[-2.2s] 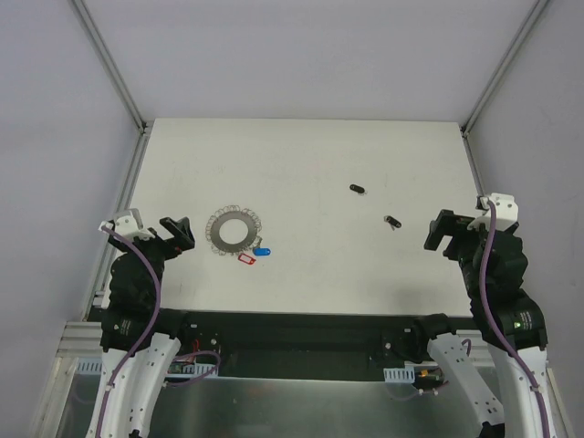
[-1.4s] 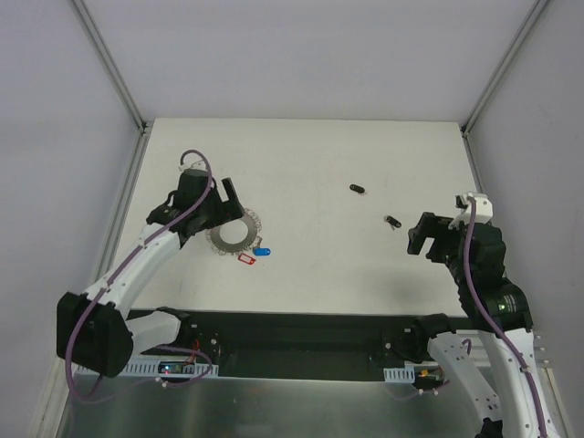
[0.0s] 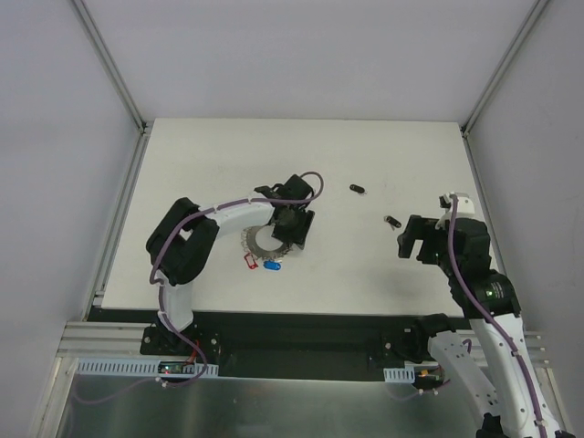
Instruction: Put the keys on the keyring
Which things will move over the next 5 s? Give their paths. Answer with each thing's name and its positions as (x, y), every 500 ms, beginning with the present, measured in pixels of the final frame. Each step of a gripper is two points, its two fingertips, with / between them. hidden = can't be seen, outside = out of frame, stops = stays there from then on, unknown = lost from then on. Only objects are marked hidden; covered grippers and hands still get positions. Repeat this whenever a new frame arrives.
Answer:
metal keyring disc with small rings and red and blue tags: (268, 238) (273, 239) (273, 239) (273, 239) (273, 239) (273, 239) (272, 236) (288, 230) (308, 217) (311, 200) (293, 202)
robot's left gripper: (289, 241)/(302, 245) (267, 202)/(290, 207) (201, 213)/(235, 214) (180, 223)/(215, 223) (178, 222)/(213, 221) (179, 223)/(214, 222) (181, 223)/(216, 223) (207, 217)/(238, 225) (240, 195)/(264, 215) (268, 164)/(284, 191) (288, 171)/(292, 186)
robot's right gripper: (400, 237)/(434, 240) (366, 248)/(395, 243) (319, 262)/(338, 249) (294, 252)/(301, 246) (288, 247)/(292, 244) (290, 250)/(293, 248) (291, 245)/(292, 245) (290, 216)/(290, 216) (304, 184)/(305, 184) (310, 177)/(310, 177) (304, 179)/(304, 179)

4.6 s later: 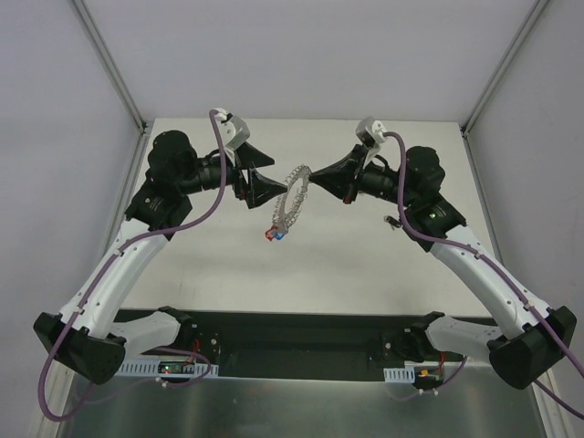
metal keyring disc with small rings and red and blue tags: (292, 198) (293, 203) (296, 205) (296, 206) (290, 212) (275, 238) (273, 252) (273, 256) stops
robot's left gripper: (276, 160)/(288, 185) (290, 174)/(293, 186) (300, 184)/(300, 191) (303, 190)/(303, 191) (294, 200)/(294, 201) (278, 225)/(278, 225) (287, 233)/(288, 234) (299, 246)/(300, 247) (299, 244)/(302, 248) (294, 239)/(299, 244) (264, 233)/(278, 241)
robot's right gripper: (310, 176)/(310, 175) (304, 181)/(304, 180) (303, 184)/(303, 184) (303, 186)/(303, 186) (305, 200)/(311, 185) (314, 208)/(333, 189) (322, 223)/(345, 209) (339, 228)/(365, 218) (337, 234)/(362, 223) (334, 239)/(355, 227) (311, 249)/(321, 241)

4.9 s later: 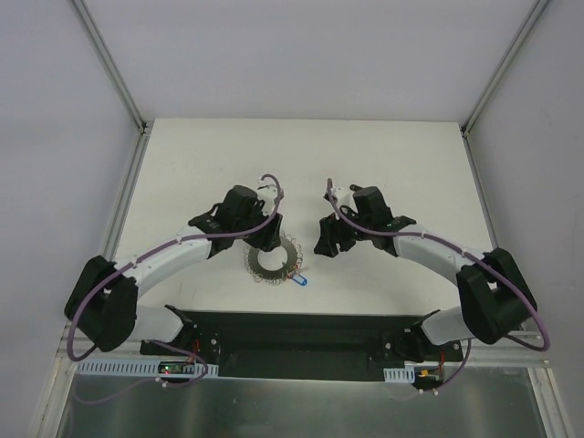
robot's left gripper: (270, 235)/(281, 242) (250, 236)/(268, 246) (248, 238)/(267, 247) (249, 242)/(268, 251) (250, 243)/(269, 252) (250, 243)/(269, 252) (257, 240)/(273, 252) (286, 237)/(292, 245) (296, 241)/(299, 247) (295, 242)/(297, 249) (294, 245)/(297, 253)
robot's right gripper: (315, 250)/(327, 240) (298, 246)/(302, 242) (297, 250)/(300, 246) (294, 251)/(296, 249) (292, 249)/(293, 247) (292, 250)/(294, 247) (300, 248)/(302, 245) (329, 226)/(343, 219) (358, 220)/(383, 219) (364, 220)/(390, 220) (364, 221)/(390, 221)

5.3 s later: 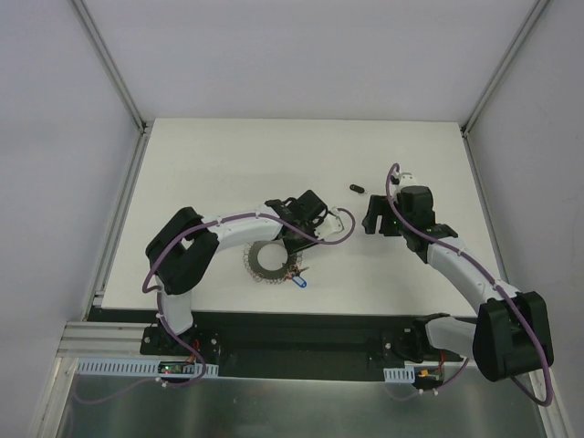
metal keyring disc with small rings and red and blue tags: (272, 257) (272, 256) (269, 256) (267, 258) (265, 260) (261, 261) stops
key with black tag: hidden hidden hidden hidden hidden (392, 222) (392, 222) (386, 226) stops
robot's left gripper: (297, 242)/(299, 250) (297, 245)/(298, 249) (296, 249)/(296, 250) (290, 240)/(290, 241) (289, 246)/(289, 247) (280, 246)/(281, 247) stops
robot's right gripper: (364, 222)/(389, 222) (363, 222)/(387, 222) (362, 222)/(386, 220) (362, 224)/(386, 220) (372, 224)/(396, 224) (384, 221)/(395, 222) (390, 210)/(402, 214) (381, 218)/(393, 222) (370, 232)/(382, 234) (382, 215)/(390, 212) (378, 217)/(382, 214)

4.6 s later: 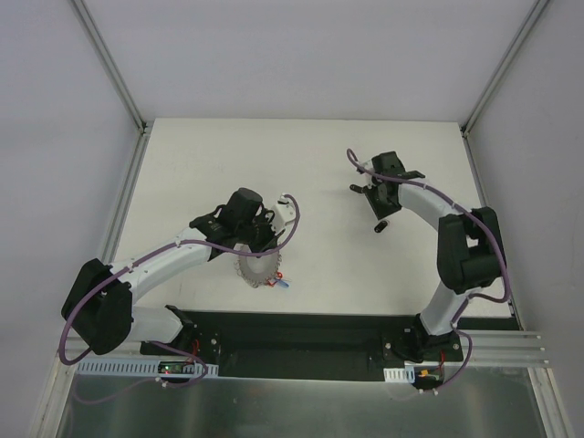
key with black tag: (381, 226) (383, 226) (386, 227) (382, 227) (360, 235) (339, 248) (341, 246) stops
robot's right gripper: (380, 216)/(386, 213) (379, 219)/(382, 216) (384, 220)/(386, 218) (384, 219)/(384, 219) (352, 231)/(352, 231) (331, 237)/(331, 237) (338, 237)/(338, 237) (337, 236)/(340, 235) (336, 233)/(342, 230) (336, 237)/(340, 234) (338, 239)/(340, 237)

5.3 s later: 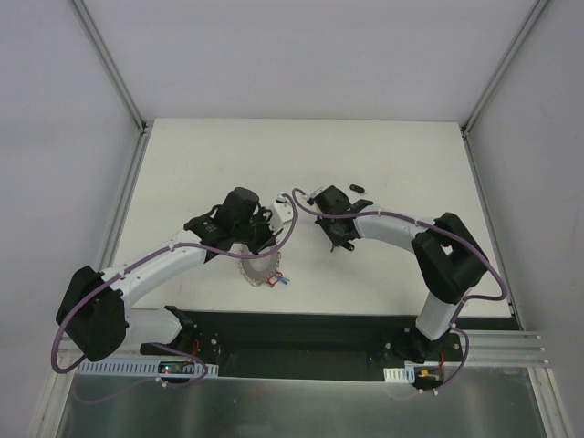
metal keyring disc with small rings and red and blue tags: (259, 260) (270, 257) (282, 253) (287, 248) (285, 245) (288, 251) (295, 262) (299, 268) stops
key with black tag: (343, 245) (335, 239) (327, 233) (325, 218) (352, 238) (345, 249) (330, 255) (324, 261) (319, 263) (316, 262) (313, 261)
robot's left gripper: (276, 241)/(277, 242) (276, 241)/(277, 242) (280, 239)/(281, 240) (288, 231)/(289, 232) (284, 226)/(284, 227) (288, 230)/(288, 231) (296, 243)/(296, 244) (301, 253)/(301, 254) (303, 258)/(303, 260) stops
robot's right gripper: (339, 239)/(341, 238) (340, 238)/(340, 238) (327, 229)/(327, 229) (327, 212)/(327, 212) (354, 233)/(354, 233) (344, 238)/(344, 238) (325, 249)/(325, 248) (317, 260)/(317, 260) (316, 260)/(316, 260) (311, 262)/(311, 262) (310, 260)/(310, 260)

